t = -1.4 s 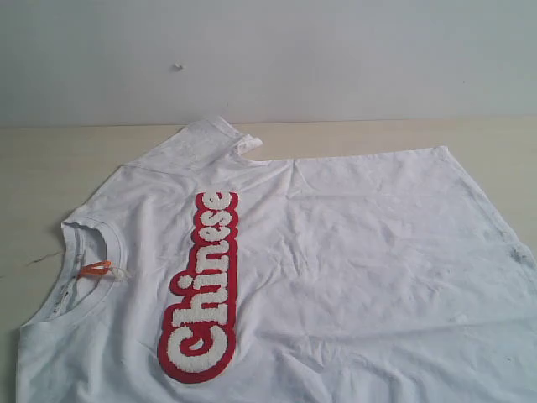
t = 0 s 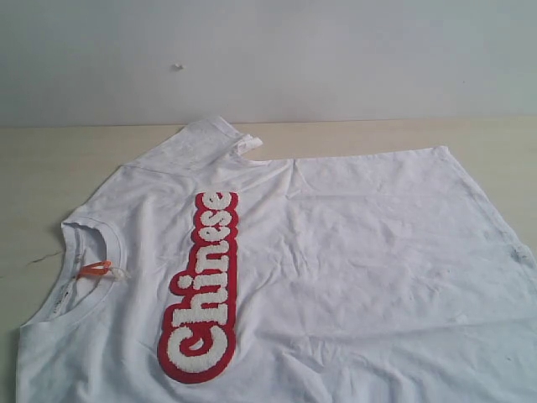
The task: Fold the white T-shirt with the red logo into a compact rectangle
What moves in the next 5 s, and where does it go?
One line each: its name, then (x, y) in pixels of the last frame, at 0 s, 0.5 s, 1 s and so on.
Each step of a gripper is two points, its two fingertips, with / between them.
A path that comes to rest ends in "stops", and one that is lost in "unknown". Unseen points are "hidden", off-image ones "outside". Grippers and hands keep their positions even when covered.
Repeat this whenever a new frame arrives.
robot's left gripper: outside outside (16, 236)/(11, 265) (28, 199)/(21, 284) (8, 194)/outside (19, 199)/outside (50, 216)/(13, 291) (83, 243)/(53, 311) (78, 256)/(49, 322) (86, 246)/(59, 310) (85, 252)/(57, 315)
robot's right gripper: outside outside (511, 143)/(512, 142) (513, 141)/(513, 141) (513, 140)/(514, 140) (513, 136)/(513, 136) (512, 134)/(513, 134) (504, 155)/(504, 154) (494, 173)/(494, 173) (491, 185)/(491, 185) (488, 199)/(488, 199)

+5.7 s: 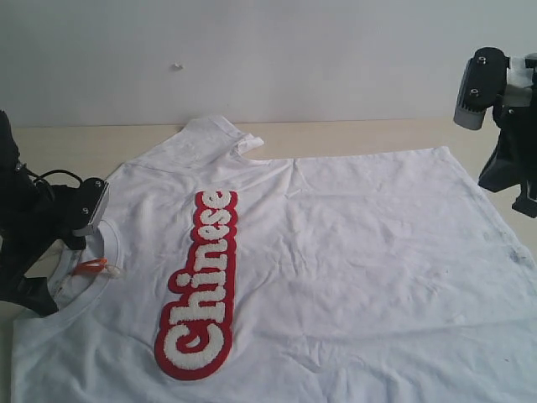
robot's right gripper: (483, 187)/(484, 187) (466, 195)/(467, 195) (479, 205)/(482, 179) (485, 227)/(485, 151) (508, 252)/(489, 177) (527, 271)/(512, 203) (526, 276)/(499, 217) (519, 266)/(491, 208) (524, 281)/(492, 226) stops

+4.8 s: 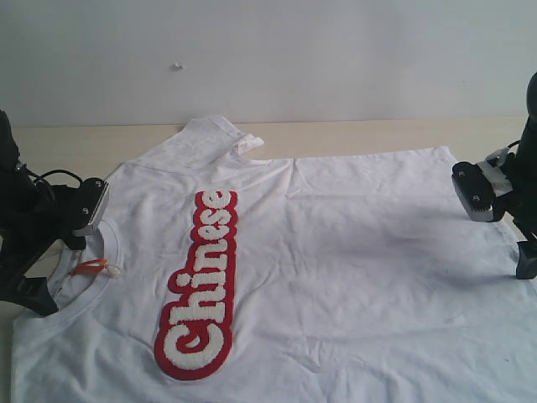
robot's left gripper: (81, 249)/(52, 313) (81, 249)/(52, 313) (81, 249)/(52, 313) (81, 249)/(52, 313) (81, 249)/(52, 313) (81, 249)/(52, 313) (78, 254)/(54, 307) (65, 279)/(64, 283) stops

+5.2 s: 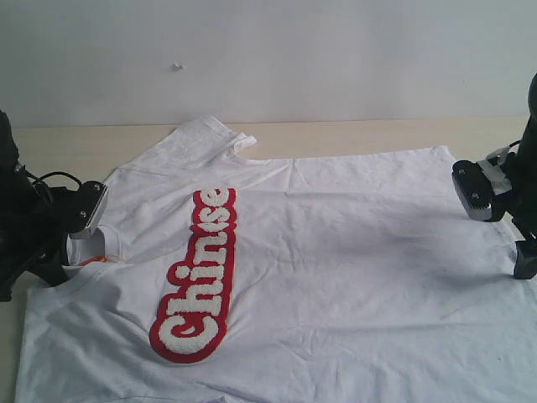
robot's right gripper: (519, 279)/(490, 223) (517, 279)/(489, 223) (514, 279)/(488, 223) (513, 279)/(487, 223) (511, 280)/(486, 224) (512, 261)/(499, 238) (505, 249)/(503, 245) (505, 249)/(503, 245) (505, 249)/(503, 245) (505, 249)/(503, 245) (501, 241)/(499, 237)

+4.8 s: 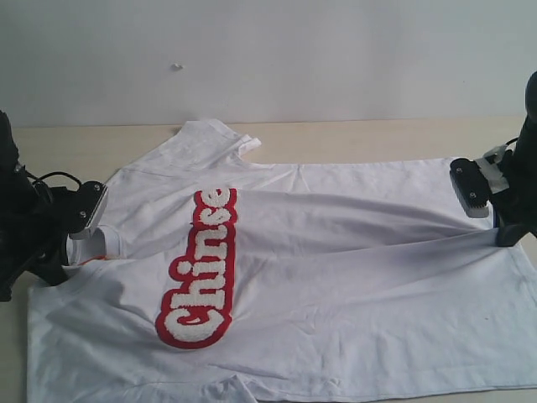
white T-shirt with red logo: (279, 275) (276, 271) (276, 270) (269, 262) (264, 248) (250, 198) (237, 148) (226, 123) (220, 137) (214, 150) (221, 181)
robot's left gripper: (64, 279)/(63, 283) (64, 279)/(63, 283) (65, 279)/(64, 283) (65, 280)/(64, 283) (70, 256)/(69, 259) (56, 184)/(55, 188) outside outside outside outside outside
robot's right gripper: (504, 247)/(502, 243) (500, 238)/(498, 234) (494, 237)/(492, 233) (484, 221)/(483, 217) (485, 215)/(484, 211) (497, 151)/(498, 146) (517, 62)/(519, 56) outside outside outside (477, 124)/(480, 121)

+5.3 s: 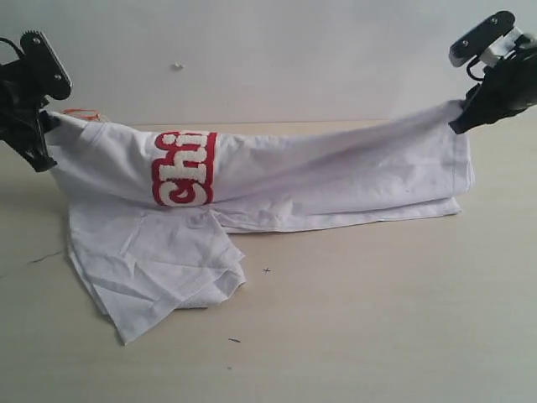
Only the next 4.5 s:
white T-shirt with red logo: (227, 201) (223, 207) (223, 207) (223, 207) (209, 227) (190, 256) stops
robot's left gripper: (44, 105)/(55, 124) (35, 106)/(55, 120) (122, 218)/(123, 218) (140, 289)/(140, 290) (121, 320)/(121, 320) (99, 279)/(99, 279) (92, 251)/(93, 251) (78, 237)/(79, 237) (82, 247)/(83, 247) (85, 261)/(85, 261)
robot's right gripper: (466, 112)/(481, 101) (450, 75)/(456, 74) (434, 175)/(434, 175) (403, 181)/(403, 181) (410, 143)/(410, 143) (390, 152)/(390, 152) (380, 169)/(380, 169) (370, 160)/(370, 160) (383, 181)/(383, 181) (388, 208)/(389, 208)

